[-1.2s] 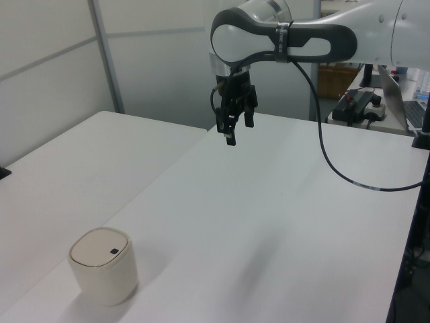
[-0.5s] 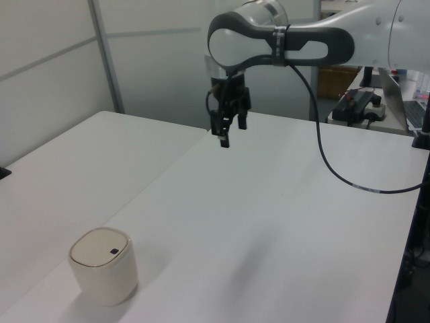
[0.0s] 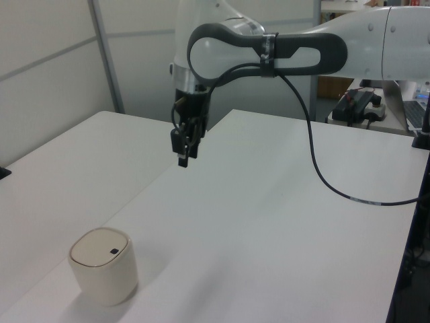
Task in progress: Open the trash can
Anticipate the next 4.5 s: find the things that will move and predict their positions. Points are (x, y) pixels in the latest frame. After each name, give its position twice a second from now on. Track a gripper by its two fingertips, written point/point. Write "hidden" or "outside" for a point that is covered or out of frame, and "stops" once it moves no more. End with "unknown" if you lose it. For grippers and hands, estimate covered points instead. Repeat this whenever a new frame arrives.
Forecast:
cream trash can lid: (99, 247) (99, 247) (99, 247) (99, 247) (92, 239) (82, 227) stops
gripper: (193, 157)/(183, 166) (148, 195)/(148, 195) (121, 233)/(121, 233) (112, 248)/(112, 248) (109, 246)/(109, 246) (153, 185)/(151, 187) (225, 139)/(216, 150) (248, 122)/(234, 140) (246, 126)/(232, 143) (245, 127)/(231, 144)

